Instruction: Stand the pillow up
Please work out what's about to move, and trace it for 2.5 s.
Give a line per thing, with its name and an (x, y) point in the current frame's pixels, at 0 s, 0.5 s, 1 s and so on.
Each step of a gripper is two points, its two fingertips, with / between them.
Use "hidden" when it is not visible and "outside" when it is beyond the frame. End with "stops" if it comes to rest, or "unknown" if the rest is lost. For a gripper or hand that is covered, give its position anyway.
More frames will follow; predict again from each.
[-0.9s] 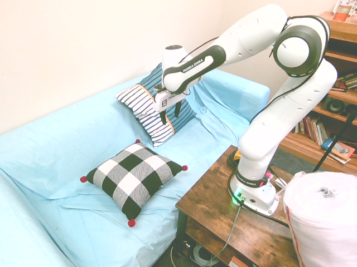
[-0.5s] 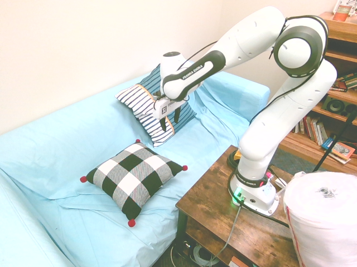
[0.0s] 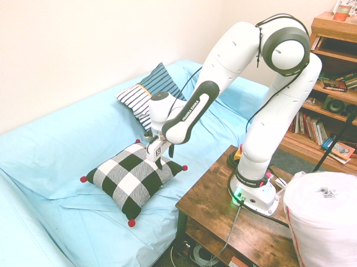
black and white checkered pillow: (134, 177) (134, 177) (134, 178) (133, 178) (120, 166) (104, 152)
robot gripper: (161, 170)/(171, 158) (165, 190)/(175, 179) (165, 206)/(175, 195) (153, 203)/(164, 191) (129, 177)/(141, 166) (101, 144)/(115, 135)

